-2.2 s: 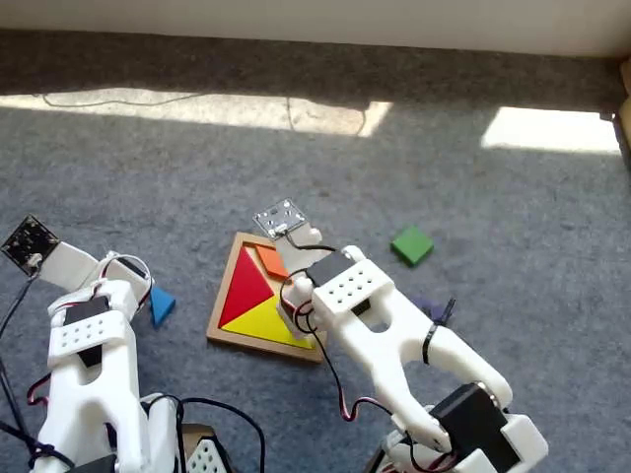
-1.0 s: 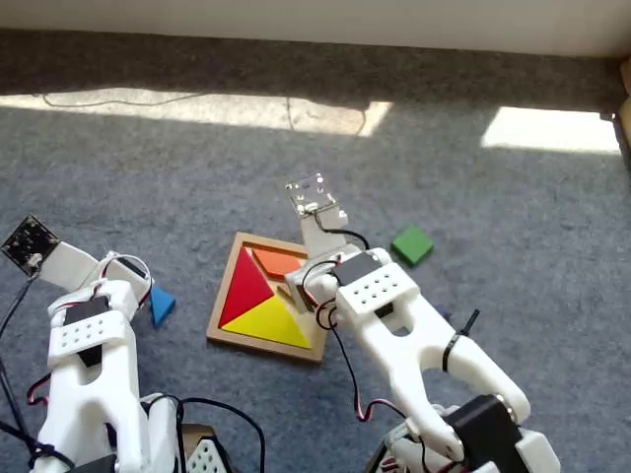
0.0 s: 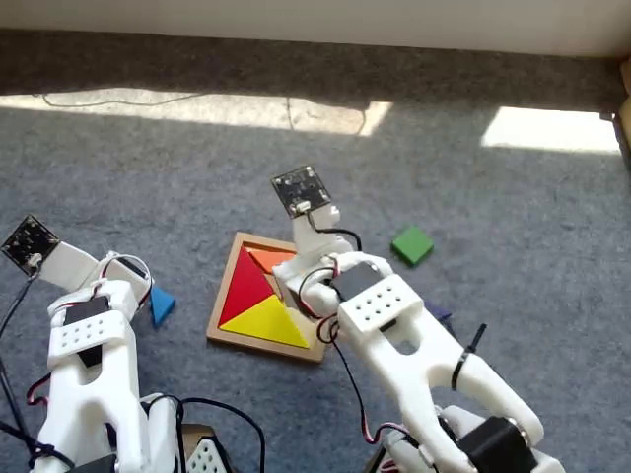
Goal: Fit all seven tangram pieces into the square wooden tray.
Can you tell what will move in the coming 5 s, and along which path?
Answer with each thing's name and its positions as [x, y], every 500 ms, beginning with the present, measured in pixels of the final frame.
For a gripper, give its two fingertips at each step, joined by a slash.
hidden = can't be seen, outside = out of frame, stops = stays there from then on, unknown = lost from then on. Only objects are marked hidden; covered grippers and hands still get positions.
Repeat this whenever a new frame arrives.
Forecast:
green square: [412, 245] hidden hidden hidden [412, 245] [412, 245] [410, 245] [355, 267] [318, 292] [310, 303] [312, 302]
right gripper: [292, 299]/[302, 295] [321, 291]/[335, 288] [351, 284]/[368, 281] [376, 274]/[400, 270] [383, 253]/[428, 242] [385, 250]/[427, 231] [388, 254]/[425, 236] [336, 280]/[370, 261] [300, 307]/[333, 286] [290, 313]/[326, 291] [291, 305]/[330, 284]

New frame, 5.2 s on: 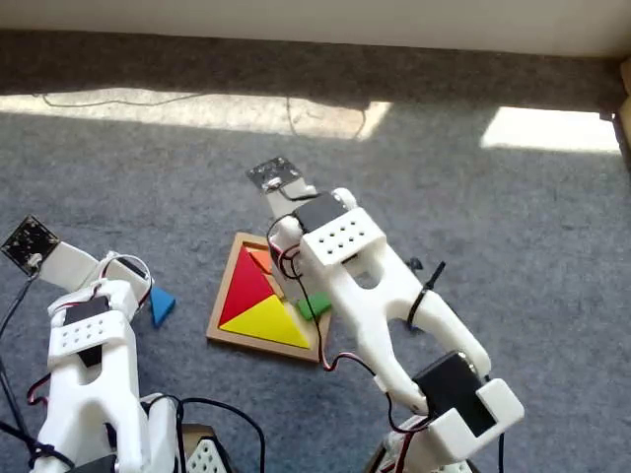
green square: [313, 302] [305, 300] [298, 298] stops
purple triangle: [419, 310] hidden [419, 310] [419, 310] hidden hidden hidden hidden hidden [402, 296] [365, 269]
right gripper: [292, 302]/[331, 281] [299, 310]/[333, 291] [285, 306]/[317, 287] [299, 278]/[332, 263] [350, 300]/[386, 286] [391, 339]/[426, 316] [403, 348]/[436, 320] [404, 343]/[437, 315] [408, 335]/[437, 309] [388, 312]/[415, 292] [347, 277]/[377, 264]

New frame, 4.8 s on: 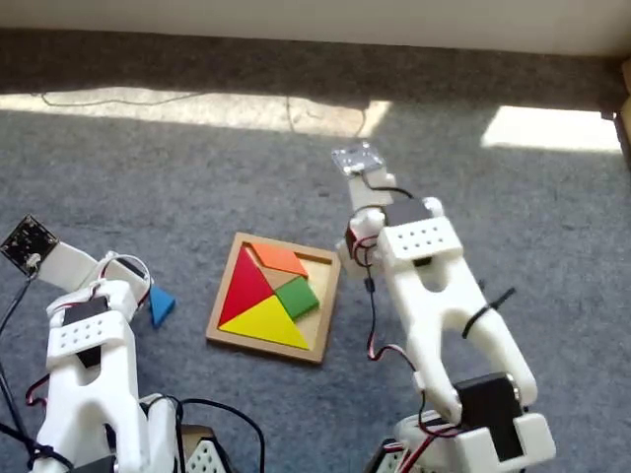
purple triangle: [372, 268] [356, 270] [339, 272] [326, 273] [324, 274] [321, 274] [314, 275] stops
left gripper: [126, 307]/[138, 298] [126, 307]/[138, 298] [126, 307]/[138, 298] [126, 307]/[138, 298] [126, 307]/[138, 298] [126, 307]/[138, 298] [126, 307]/[138, 298] [124, 308]/[141, 298] [100, 287]/[145, 282] [112, 296]/[164, 299] [137, 310]/[185, 319]
right gripper: [353, 277]/[383, 264] [338, 277]/[368, 263] [323, 276]/[353, 263] [312, 276]/[341, 263] [313, 279]/[343, 265] [314, 282]/[344, 267] [300, 298]/[329, 281] [323, 294]/[351, 279] [380, 319]/[408, 312] [403, 326]/[431, 324] [404, 325]/[432, 324]

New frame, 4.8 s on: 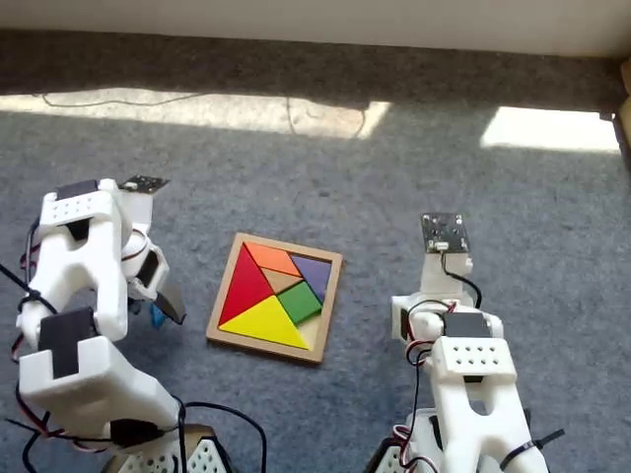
small blue triangle: [161, 304] [161, 304] [161, 304] [171, 289] [207, 285] [258, 289] [310, 294] [320, 293] stops
left gripper: [134, 312]/[181, 322] [141, 307]/[189, 314] [146, 306]/[184, 314] [159, 290]/[194, 297] [197, 286]/[231, 287] [248, 292]/[284, 285] [300, 298]/[336, 282] [246, 288]/[271, 275] [164, 274]/[177, 266] [132, 297]/[144, 288] [129, 304]/[141, 294]
right gripper: [404, 323]/[432, 322] [404, 327]/[432, 326] [404, 327]/[432, 326] [404, 327]/[432, 326] [405, 326]/[433, 326] [407, 325]/[435, 324] [409, 323]/[436, 323] [402, 307]/[428, 307] [394, 287]/[418, 287] [338, 284]/[358, 280] [314, 288]/[331, 281]

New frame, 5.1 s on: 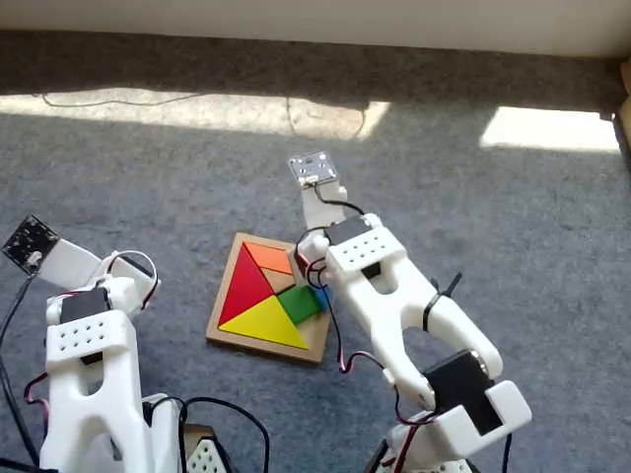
small blue triangle: [322, 295] [324, 298] [326, 301] [326, 305] [318, 314] [309, 322] hidden hidden [309, 325] stops
left gripper: [129, 305]/[141, 295] [129, 305]/[141, 295] [129, 305]/[141, 295] [129, 305]/[141, 295] [131, 306]/[142, 297] [132, 308]/[144, 298] [132, 308]/[144, 299] [132, 309]/[144, 299] [137, 313]/[149, 304] [150, 308]/[161, 302] [164, 307]/[175, 304]
right gripper: [312, 289]/[328, 282] [311, 290]/[327, 284] [311, 292]/[326, 285] [312, 297]/[326, 290] [305, 312]/[319, 305] [299, 327]/[312, 319] [296, 352]/[308, 343] [327, 344]/[339, 337] [371, 340]/[383, 336] [407, 342]/[419, 340] [412, 331]/[423, 330]

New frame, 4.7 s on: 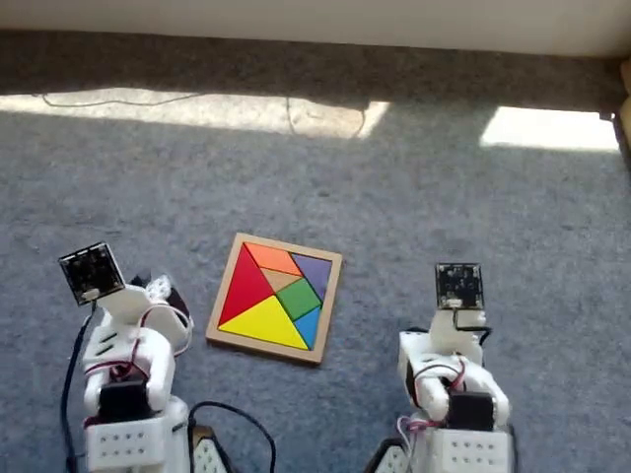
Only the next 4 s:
left gripper: [156, 297]/[166, 293] [170, 313]/[181, 311] [173, 333]/[184, 330] [174, 340]/[186, 337] stops

